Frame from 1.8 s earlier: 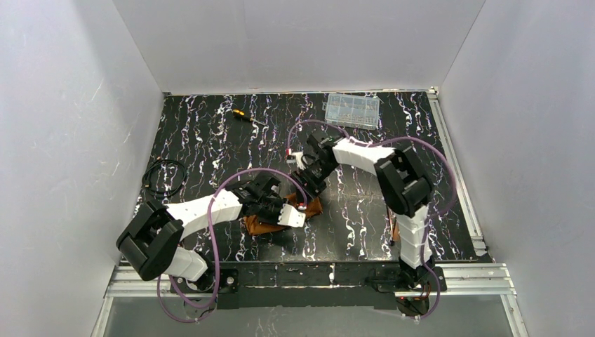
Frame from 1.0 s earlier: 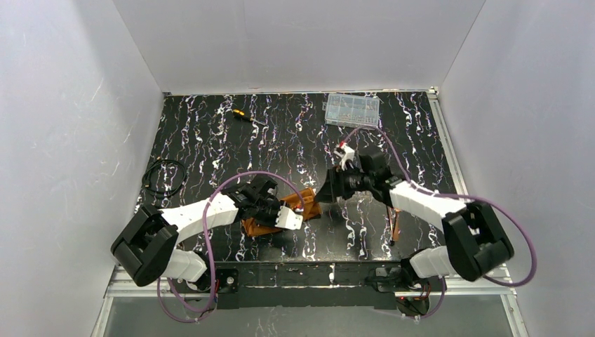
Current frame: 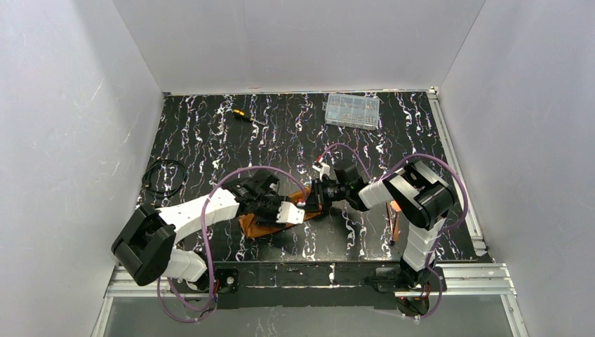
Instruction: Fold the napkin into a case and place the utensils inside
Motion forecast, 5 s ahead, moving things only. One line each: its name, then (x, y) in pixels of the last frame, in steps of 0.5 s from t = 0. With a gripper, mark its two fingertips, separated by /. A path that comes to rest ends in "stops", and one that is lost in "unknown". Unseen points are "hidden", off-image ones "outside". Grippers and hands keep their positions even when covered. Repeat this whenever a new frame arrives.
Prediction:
left gripper: (280, 222)/(284, 215) (280, 219)/(285, 213) (280, 216)/(287, 211) (280, 214)/(289, 209) (281, 213)/(289, 209) (281, 213)/(289, 209) (281, 213)/(289, 209) (280, 213)/(289, 209) (280, 213)/(288, 209) (277, 210)/(285, 205) (277, 200)/(283, 197)
right gripper: (303, 205)/(308, 209) (305, 203)/(309, 208) (306, 202)/(310, 206) (309, 200)/(312, 204) (316, 195)/(320, 199) (313, 201)/(318, 205) (312, 201)/(316, 205) (311, 198)/(315, 202) (310, 195)/(313, 199) (307, 193)/(311, 197) (304, 193)/(308, 197)

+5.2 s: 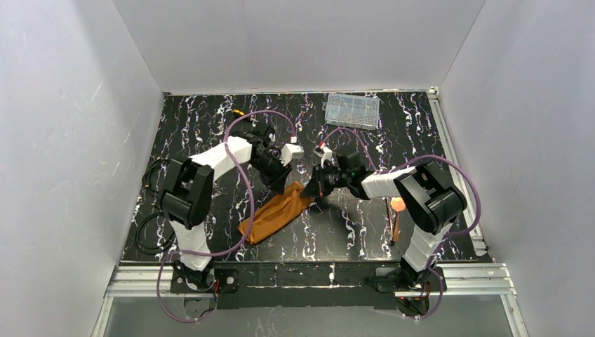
left gripper: (278, 194)/(283, 192) (279, 195)/(284, 193) (281, 195)/(285, 191) (281, 195)/(285, 192) (280, 195)/(285, 191) (279, 199)/(285, 195) (278, 218)/(286, 213) (272, 220)/(282, 215) (272, 214)/(282, 209) (270, 201)/(282, 196) (261, 209)/(271, 204)

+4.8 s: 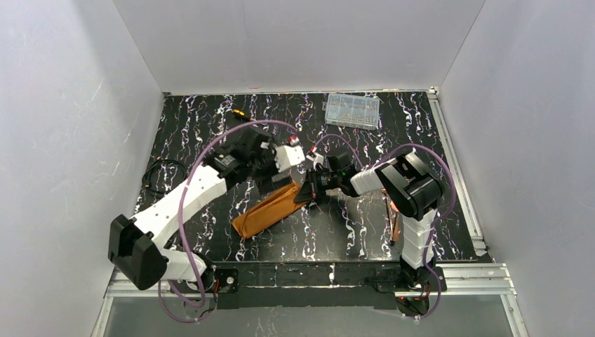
orange-brown cloth napkin: (270, 209) (271, 208) (271, 208) (272, 207) (272, 206) (273, 203) (288, 192) (300, 208) (297, 213) stops
left gripper: (269, 192)/(282, 186) (247, 236)/(253, 230) (238, 241)/(244, 233) (236, 242)/(244, 232) (237, 235)/(244, 226) (240, 231)/(245, 224) (263, 201)/(265, 195) (275, 200)/(280, 197) (269, 202)/(273, 199) (262, 201)/(268, 198) (255, 195)/(263, 195)
right gripper: (295, 199)/(298, 203) (294, 198)/(297, 202) (294, 198)/(297, 202) (294, 198)/(297, 202) (294, 197)/(297, 201) (293, 196)/(297, 200) (296, 175)/(301, 178) (301, 181)/(306, 184) (302, 190)/(308, 193) (297, 204)/(302, 207) (291, 213)/(296, 216)

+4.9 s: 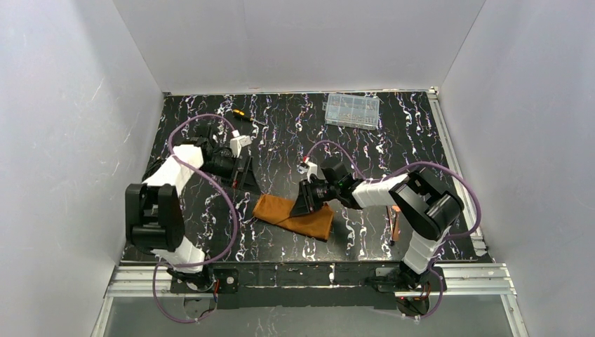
copper fork: (388, 208) (388, 208) (388, 208) (388, 208) (387, 207) (383, 207) (379, 206) (367, 193) (343, 172) (325, 157) (321, 160)
left gripper: (254, 194)/(261, 193) (264, 207)/(271, 207) (258, 209)/(267, 211) (252, 168)/(265, 168) (239, 175)/(252, 174) (238, 177)/(251, 177) (238, 178)/(251, 180) (255, 171)/(269, 174) (284, 177)/(300, 180) (303, 186)/(315, 188) (300, 189)/(306, 190)
right gripper: (289, 214)/(294, 217) (305, 207)/(309, 210) (311, 219)/(316, 222) (323, 160)/(336, 164) (367, 158)/(377, 163) (371, 168)/(379, 171) (375, 178)/(381, 180) (370, 164)/(375, 166) (350, 143)/(354, 147) (334, 129)/(338, 134) (329, 124)/(345, 137)

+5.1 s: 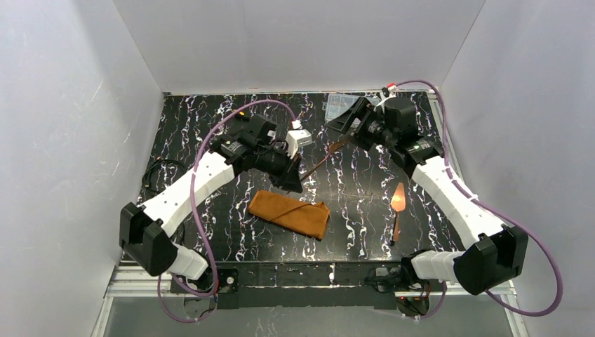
copper fork: (321, 163) (317, 180) (308, 202) (308, 207) (309, 211) (309, 214) (310, 217) (311, 218) (309, 219) (306, 220) (304, 220)
left gripper: (297, 191)/(302, 191) (286, 206)/(290, 205) (272, 217)/(276, 217) (270, 217)/(275, 217) (269, 218)/(275, 218) (264, 214)/(269, 214) (256, 206)/(261, 206) stops
right gripper: (327, 124)/(350, 141) (332, 148)/(352, 157) (308, 184)/(311, 197) (306, 199)/(311, 207) (305, 214)/(311, 216) (308, 223)/(315, 224) (314, 228)/(320, 229) (315, 229)/(321, 231) (312, 228)/(318, 230) (308, 227)/(314, 229) (306, 227)/(311, 229)

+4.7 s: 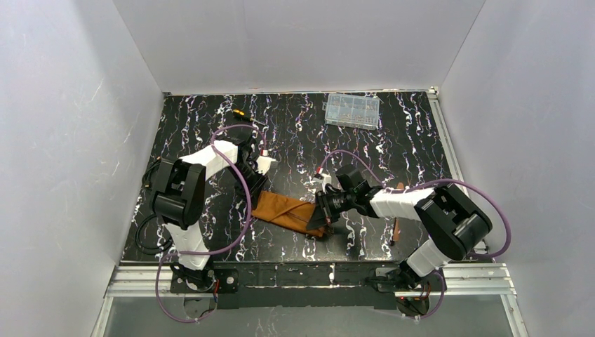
right gripper: (307, 227)/(312, 229) (305, 227)/(311, 229) (303, 226)/(309, 229) (300, 223)/(305, 226) (296, 220)/(304, 221) (296, 213)/(310, 213) (316, 233)/(332, 250) (303, 235)/(314, 253) (294, 237)/(302, 255) (297, 237)/(302, 251) (298, 234)/(303, 245)

